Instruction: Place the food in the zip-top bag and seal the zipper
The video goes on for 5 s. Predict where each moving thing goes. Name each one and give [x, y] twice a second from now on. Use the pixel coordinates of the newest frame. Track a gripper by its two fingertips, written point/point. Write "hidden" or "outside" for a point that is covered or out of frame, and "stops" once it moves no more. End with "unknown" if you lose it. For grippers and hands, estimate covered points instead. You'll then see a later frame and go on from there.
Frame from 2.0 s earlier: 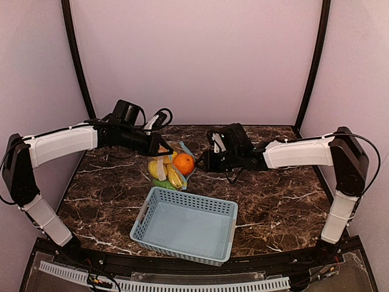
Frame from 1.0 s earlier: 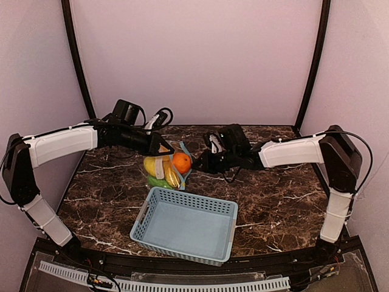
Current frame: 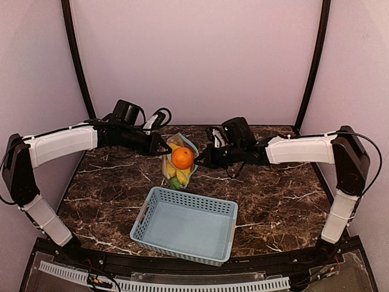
clear zip-top bag with toy fruit: [180, 161] [191, 160] [198, 166] [203, 174] [202, 176] [200, 177] [198, 178] [196, 178] [193, 174] [190, 173] [187, 173]
left gripper: [171, 152]/[171, 150] [176, 150]/[176, 147] [180, 159]/[181, 156] [184, 172]/[186, 169] [184, 171]/[185, 168] [182, 171]/[183, 169] [179, 171]/[180, 169] [178, 170]/[179, 168] [174, 162]/[175, 159] [170, 153]/[171, 150] [166, 144]/[168, 141]
right gripper: [194, 162]/[194, 160] [201, 153]/[202, 151] [204, 156]/[204, 154] [204, 162]/[204, 159] [204, 162]/[204, 160] [209, 164]/[208, 161] [208, 179]/[205, 175] [206, 201]/[201, 194] [207, 202]/[200, 193] [206, 193]/[202, 186] [206, 183]/[204, 178]

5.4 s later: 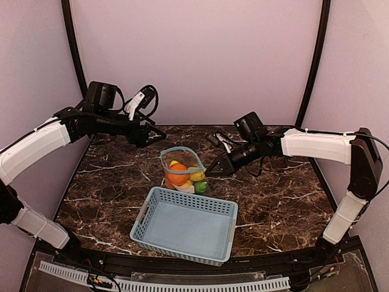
clear zip-top bag with toy fruit: [184, 173] [187, 174] [188, 174] [190, 174] [191, 175] [191, 175] [193, 175] [193, 175] [193, 175] [191, 177] [190, 179]
left gripper: [164, 138]/[166, 135] [183, 168]/[186, 165] [181, 178]/[184, 175] [182, 182]/[185, 179] [184, 185]/[187, 182] [190, 184]/[192, 181] [193, 177]/[195, 175] [194, 176]/[196, 173] [194, 176]/[196, 173] [193, 173]/[196, 169] [196, 174]/[199, 171]
right gripper: [205, 175]/[205, 173] [207, 176]/[207, 174] [207, 176]/[207, 174] [207, 177]/[207, 174] [207, 177]/[207, 175] [207, 179]/[207, 176] [216, 181]/[215, 176] [217, 179]/[215, 175] [214, 177]/[214, 174] [212, 179]/[212, 176] [211, 179]/[211, 177]

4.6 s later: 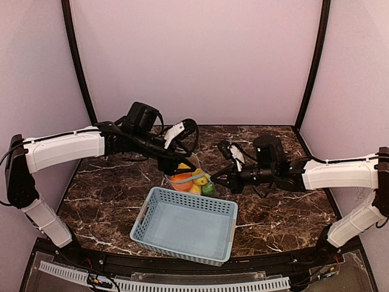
clear zip-top bag with toy fruit: [190, 178] [190, 179] [190, 180] [190, 181] [194, 181] [195, 181] [192, 182] [191, 182] [191, 182] [194, 181] [198, 182]
left gripper: [192, 172]/[196, 168] [197, 175]/[200, 172] [202, 178]/[204, 175] [206, 181]/[208, 179] [210, 177]/[212, 175] [209, 176]/[211, 174] [205, 179]/[207, 177] [204, 180]/[206, 178] [204, 181]/[206, 178] [206, 177]/[208, 175] [207, 175]/[209, 172]
right gripper: [211, 179]/[211, 177] [211, 179]/[211, 177] [210, 179]/[210, 177] [211, 179]/[211, 177] [216, 175]/[216, 173] [220, 174]/[220, 171] [218, 180]/[218, 176] [214, 181]/[214, 178] [210, 181]/[210, 178] [214, 177]/[214, 174] [221, 172]/[221, 170]

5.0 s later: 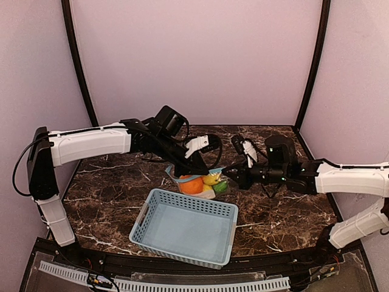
clear zip-top bag with toy fruit: [198, 182] [202, 182] [205, 181] [206, 182] [204, 183] [200, 178] [198, 175] [198, 178] [203, 182] [205, 184] [205, 185]
left gripper: [207, 175]/[209, 172] [207, 174]/[208, 172] [206, 173]/[208, 171] [206, 174]/[208, 172] [204, 176]/[206, 173] [199, 167]/[201, 165] [200, 167]/[202, 165] [201, 168]/[203, 165] [202, 172]/[204, 169] [204, 176]/[206, 173] [204, 178]/[205, 175]
right gripper: [222, 172]/[222, 170] [228, 169]/[228, 167] [232, 167]/[232, 165] [233, 168]/[233, 165] [226, 174]/[224, 170] [209, 184]/[206, 178] [200, 185]/[197, 178] [204, 184]/[201, 177] [219, 171]/[218, 167] [223, 173]/[222, 169] [222, 174]/[222, 172]

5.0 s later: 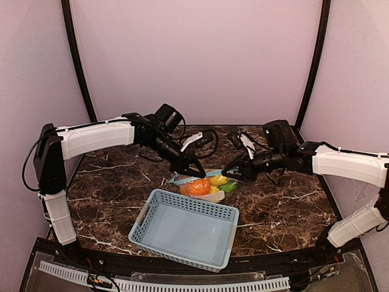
clear zip-top bag with toy fruit: [205, 185] [211, 185] [218, 183] [222, 181] [223, 181] [225, 181] [228, 180] [233, 179] [238, 178] [237, 177] [244, 178]
left gripper: [204, 178]/[205, 175] [206, 177]/[208, 174] [210, 173]/[211, 170] [211, 172]/[213, 169] [210, 172]/[212, 169] [210, 171]/[212, 169] [207, 169]/[208, 166] [202, 166]/[204, 163] [199, 164]/[201, 161] [194, 158]/[197, 155] [173, 133]/[176, 130]
right gripper: [222, 174]/[222, 172] [226, 171]/[226, 169] [234, 168]/[234, 166] [239, 167]/[239, 164] [241, 166]/[241, 164] [244, 165]/[244, 162] [248, 163]/[248, 160] [254, 160]/[254, 158] [254, 160]/[254, 158] [254, 161]/[254, 159] [262, 162]/[262, 156]

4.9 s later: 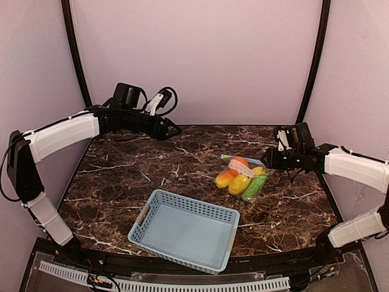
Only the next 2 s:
left gripper: [179, 134]/[182, 130] [135, 130]/[136, 127] [106, 139]/[108, 134] [93, 154]/[96, 147] [92, 156]/[95, 148]
right gripper: [262, 162]/[262, 157] [263, 159]/[263, 152] [272, 153]/[271, 146] [283, 156]/[280, 147] [285, 158]/[282, 148]

